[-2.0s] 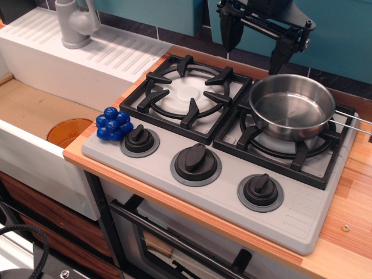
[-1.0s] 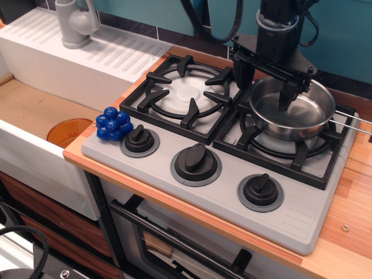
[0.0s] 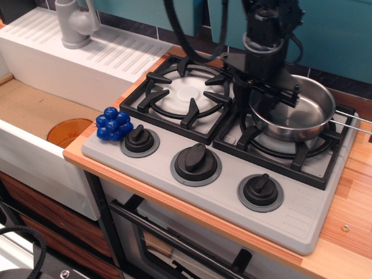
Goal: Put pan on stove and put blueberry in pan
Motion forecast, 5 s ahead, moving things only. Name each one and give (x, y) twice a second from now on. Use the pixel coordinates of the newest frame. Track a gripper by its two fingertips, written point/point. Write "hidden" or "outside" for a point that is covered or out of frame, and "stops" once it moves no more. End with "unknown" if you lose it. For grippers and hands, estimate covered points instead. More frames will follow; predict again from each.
steel pan with wire handle: (294, 109) (292, 115) (280, 108) (268, 89) (244, 62) (229, 47) (216, 47) (200, 68) (175, 69) (174, 72) (174, 72)
black robot gripper: (242, 109)/(261, 118) (246, 100)/(255, 107) (237, 91)/(246, 96) (226, 71)/(235, 76) (202, 44)/(211, 49) (189, 32)/(197, 37) (177, 33)/(185, 37) (162, 53)/(170, 58) (139, 53)/(146, 60) (134, 51)/(158, 66) (135, 39)/(164, 57)

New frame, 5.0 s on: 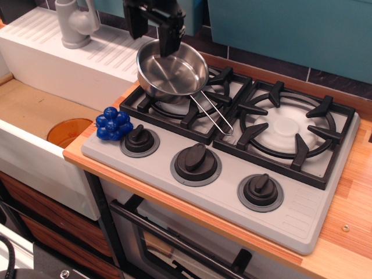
blue toy blueberry cluster: (113, 124) (113, 124) (113, 124) (113, 124) (113, 124) (111, 124) (106, 123) (104, 121) (112, 80) (135, 65) (158, 50)
black robot gripper: (135, 39)/(164, 57) (136, 40)/(165, 59) (133, 45)/(162, 65) (114, 72)/(143, 96) (94, 99)/(124, 127) (90, 110)/(120, 137) (87, 119)/(117, 142) (90, 119)/(117, 138) (99, 78)/(126, 96) (121, 64)/(149, 83) (144, 50)/(173, 69)

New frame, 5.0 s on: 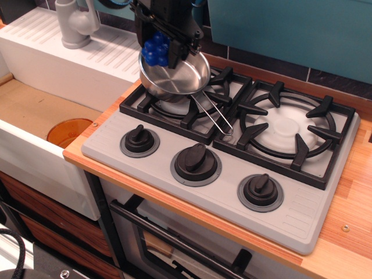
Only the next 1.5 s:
blue toy blueberry cluster: (158, 50) (190, 75) stops
black robot gripper: (144, 50)/(173, 69) (149, 46)/(181, 72) (147, 48)/(180, 73) (154, 43)/(190, 68)

